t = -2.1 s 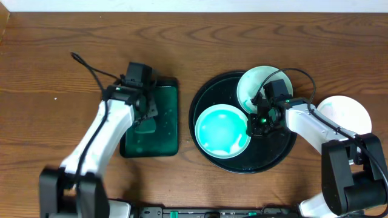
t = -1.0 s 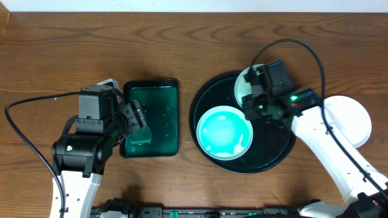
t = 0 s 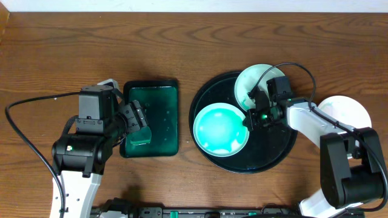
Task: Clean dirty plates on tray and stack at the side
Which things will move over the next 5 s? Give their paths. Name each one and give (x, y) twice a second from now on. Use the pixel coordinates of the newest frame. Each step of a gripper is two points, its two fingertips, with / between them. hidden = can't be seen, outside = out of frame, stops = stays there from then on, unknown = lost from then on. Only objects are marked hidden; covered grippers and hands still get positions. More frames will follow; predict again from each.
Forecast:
mint green plate: (221, 130) (185, 108) (153, 92) (150, 91) (152, 85) (152, 85) (154, 87) (159, 87) (174, 83) (230, 66) (325, 114)
robot's right gripper: (244, 123)/(244, 123) (221, 90)/(221, 90) (175, 76)/(175, 76) (172, 81)/(172, 81) (176, 76)/(176, 76) (173, 77)/(173, 77) (174, 77)/(174, 77) (175, 77)/(175, 77) (190, 73)/(190, 73) (262, 69)/(262, 69) (350, 138)/(350, 138)

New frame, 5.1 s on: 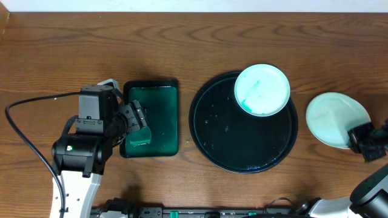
mint green plate: (262, 90) (262, 90) (262, 90) (251, 96) (238, 116) stops
green sponge: (141, 130) (141, 130) (141, 130) (141, 130) (141, 130) (143, 129) (146, 129) (149, 128) (148, 127) stops
robot's left gripper: (116, 116)/(141, 108) (116, 116)/(141, 108) (116, 116)/(141, 108) (116, 116)/(141, 108) (116, 116)/(141, 108) (126, 121)/(145, 116) (137, 125)/(138, 124) (139, 124)/(151, 120) (144, 130)/(146, 130) (141, 126)/(154, 124) (146, 123)/(147, 123)
robot's right gripper: (351, 145)/(351, 145) (325, 96)/(335, 105) (275, 90)/(289, 92) (279, 94)/(279, 94) (257, 119)/(264, 120) (255, 103)/(263, 102) (248, 110)/(254, 109) (249, 113)/(254, 112) (250, 113)/(255, 112) (251, 113)/(256, 112) (269, 113)/(276, 114)

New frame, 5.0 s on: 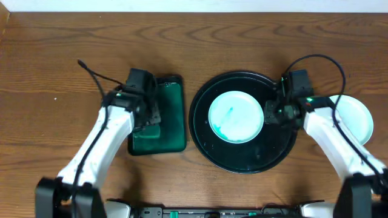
mint green plate: (236, 117) (234, 118) (232, 119) (232, 119) (230, 121) (230, 121) (223, 123) (212, 126) (211, 126) (210, 128) (209, 130)
green sponge: (148, 124) (152, 127) (155, 126) (157, 112) (179, 108) (219, 121) (217, 123) (210, 127) (217, 124) (208, 126) (195, 126)
rectangular basin of green water: (156, 115) (156, 115) (156, 115) (156, 115) (156, 115) (156, 115) (154, 115) (144, 116) (142, 116) stops
round black tray: (243, 122) (243, 122) (243, 122) (243, 122) (242, 122) (242, 122) (236, 124) (226, 126) (224, 127) (223, 129) (222, 130)
robot's left gripper: (146, 121)/(148, 120) (150, 119)/(151, 119) (155, 125)/(156, 125) (150, 109)/(151, 109) (180, 103)/(181, 103) (215, 119)/(216, 119) (226, 120)/(227, 120) (203, 122)/(204, 122) (224, 119)/(225, 119) (218, 131)/(219, 131) (196, 121)/(197, 121)
robot's right gripper: (266, 114)/(274, 115) (257, 120)/(258, 120) (257, 120)/(257, 120) (257, 119)/(257, 119) (254, 118)/(254, 118) (253, 118)/(253, 118) (249, 119)/(249, 119) (236, 124)/(236, 124) stops

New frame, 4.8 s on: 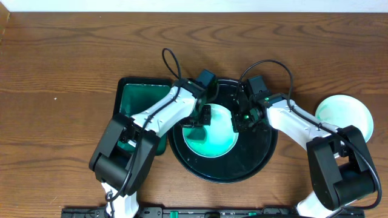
mint green plate: (210, 130) (210, 128) (210, 128) (210, 127) (209, 125) (208, 127) (207, 126) (208, 127) (210, 125) (191, 105) (149, 85)
green sponge: (196, 128) (210, 126) (210, 129) (208, 129) (216, 125) (197, 129) (184, 121) (148, 106) (135, 122) stops
robot's left gripper: (194, 124)/(195, 124) (211, 117)/(212, 117) (221, 133)/(222, 133) (193, 120)/(194, 120) (229, 125)/(230, 125) (190, 124)/(191, 124) (191, 120)/(192, 121) (133, 98)/(134, 98) (123, 119)/(134, 115) (101, 120)/(126, 111) (99, 128)/(125, 118)
robot's right gripper: (235, 125)/(235, 125) (236, 126)/(236, 126) (236, 126)/(236, 126) (234, 126)/(234, 126) (235, 126)/(235, 126) (234, 126)/(234, 126) (233, 126)/(233, 126) (233, 124)/(233, 124) (233, 121)/(233, 121) (229, 84)/(229, 84) (162, 74)/(162, 74)

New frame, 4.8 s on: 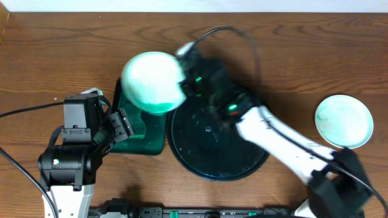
mint green plate: (154, 82) (141, 89) (140, 85) (139, 82) (138, 80) (136, 78) (141, 84) (178, 79) (231, 80) (328, 101) (349, 126)
robot's right gripper: (180, 66)/(180, 66) (162, 74)/(162, 74) (162, 65)/(162, 65) (161, 66)/(161, 66) (160, 65)/(160, 65) (156, 69)/(156, 69) (155, 72)/(155, 72) (189, 65)/(189, 65) (270, 70)/(270, 70) (363, 124)/(363, 124) (361, 133)/(365, 145)

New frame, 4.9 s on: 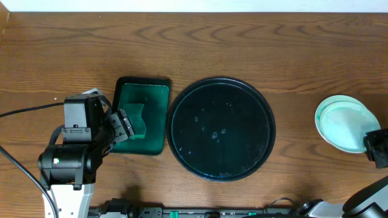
mint green plate: (350, 127) (346, 122) stops
robot's left gripper: (99, 128)/(125, 119) (99, 128)/(125, 119) (99, 128)/(125, 119) (99, 128)/(125, 119) (99, 128)/(125, 119) (99, 128)/(125, 118) (99, 128)/(125, 118) (99, 128)/(125, 118) (93, 116)/(120, 108) (96, 131)/(120, 124) (101, 128)/(125, 122)
robot's right gripper: (367, 145)/(369, 150) (311, 94)/(320, 100) (230, 118)/(254, 108) (230, 118)/(255, 104) (251, 124)/(281, 107) (263, 131)/(294, 118) (262, 133)/(293, 121) stops

